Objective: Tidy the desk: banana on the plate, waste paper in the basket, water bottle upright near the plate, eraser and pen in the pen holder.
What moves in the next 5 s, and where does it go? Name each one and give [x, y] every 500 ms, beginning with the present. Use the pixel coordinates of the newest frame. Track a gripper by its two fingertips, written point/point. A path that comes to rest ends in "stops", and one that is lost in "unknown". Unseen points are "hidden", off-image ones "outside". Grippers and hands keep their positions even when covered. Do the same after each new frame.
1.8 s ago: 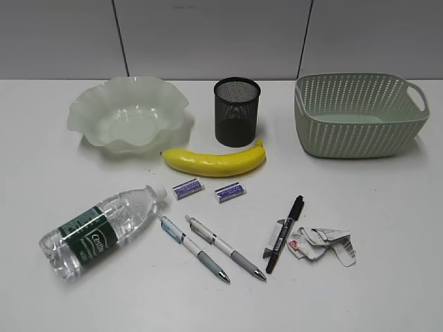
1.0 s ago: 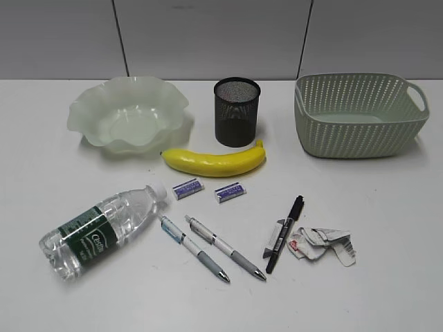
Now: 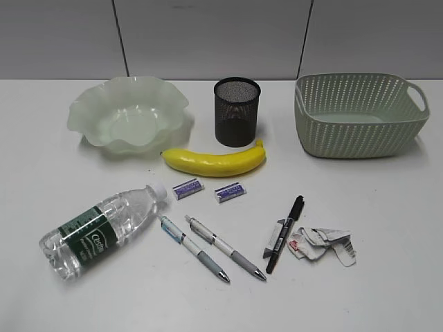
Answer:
yellow banana: [214, 161] [214, 161] [214, 161] [214, 161] [214, 158] [213, 152] [196, 138] [159, 115] [123, 92] [126, 117] [129, 121]
black mesh pen holder: [237, 111] [237, 111] [237, 111] [237, 111] [234, 110] [227, 108] [223, 107] stops
robot's left gripper: outside outside [130, 97]/[151, 118] [209, 136]/[222, 161] [214, 154]/[223, 178] [217, 162]/[223, 177] [239, 125]/[246, 143] [170, 43]/[183, 58] [115, 80]/[130, 87] [113, 57]/[134, 66] outside

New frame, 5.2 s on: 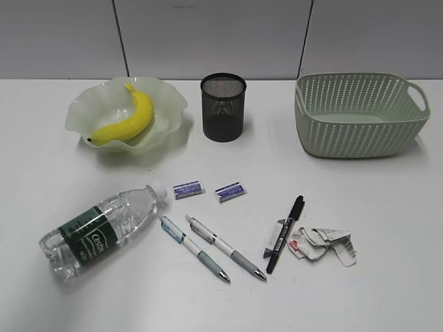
crumpled paper: [323, 244] [323, 244] [323, 244] [323, 244] [323, 244] [323, 244] [325, 247] [335, 229] [343, 128] [338, 127] [335, 127]
robot's right gripper: outside outside outside outside [383, 235]/[395, 191] [327, 253]/[340, 221] [316, 258]/[326, 234] [337, 241]/[338, 237] [350, 92]/[353, 89] [351, 75]/[360, 70] [350, 83]/[384, 68]

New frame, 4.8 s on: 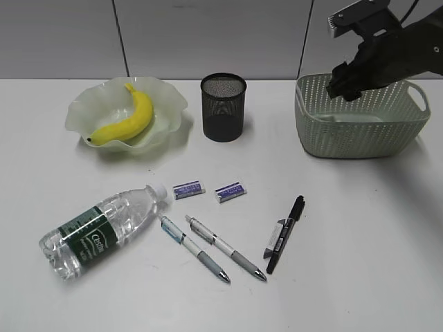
water bottle with green label: [102, 230] [102, 230] [102, 230] [102, 230] [102, 230] [102, 230] [102, 230] [103, 230] [99, 210] [80, 167] [55, 123]
robot's left gripper: outside outside outside outside outside [26, 177]/[56, 191] [99, 192]/[124, 218] [113, 213]/[132, 238] [117, 199]/[137, 219] [92, 148]/[119, 166] [10, 123]/[49, 123]
robot's right gripper: [337, 87]/[365, 72] [387, 79]/[427, 69] outside outside stops

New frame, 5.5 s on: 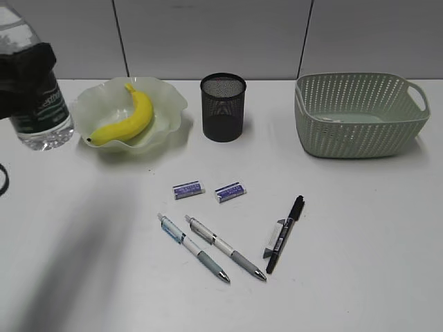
water bottle with green label: [29, 77] [57, 110] [84, 142] [105, 168] [102, 171] [99, 173] [97, 176] [93, 180] [84, 190] [77, 196] [78, 195]
robot's left gripper: [7, 50]/[46, 51] [61, 121]/[95, 124] [98, 147]/[128, 151] [101, 148]/[130, 155] [95, 155]/[125, 162] [94, 156]/[125, 164] [92, 158]/[124, 166] [86, 165]/[118, 173] [74, 177]/[108, 187] [62, 173]/[99, 183] [51, 147]/[93, 157]

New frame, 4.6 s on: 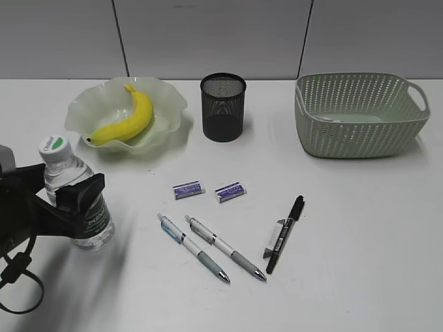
grey and white pen: [226, 248] [226, 248] [226, 248] [226, 248] [226, 248] [226, 248] [226, 248] [226, 248] [226, 248] [227, 246] [216, 158]
robot's left gripper: [62, 173]/[101, 183] [31, 119]/[75, 127] outside/[15, 84] outside outside stops
robot's right gripper: outside outside outside outside outside outside [305, 154]/[331, 141] [225, 215]/[236, 198] [210, 233]/[220, 218] [212, 247]/[219, 236] [205, 219]/[210, 213]

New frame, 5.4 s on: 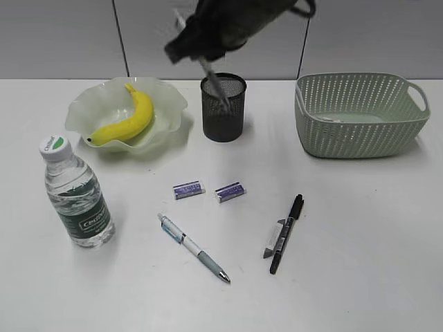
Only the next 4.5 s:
grey and white pen: [203, 61] [216, 48] [221, 79] [227, 95] [228, 98] [228, 98] [228, 98] [228, 98] hidden [228, 98]
robot's left gripper: outside outside outside outside outside outside outside [161, 124]/[186, 134] [280, 147]/[310, 154] [292, 178]/[321, 189]
robot's right gripper: [195, 56]/[202, 52] [214, 14]/[221, 12] [210, 68]/[222, 64] [234, 43]/[264, 34] [359, 126]/[394, 106] outside stops

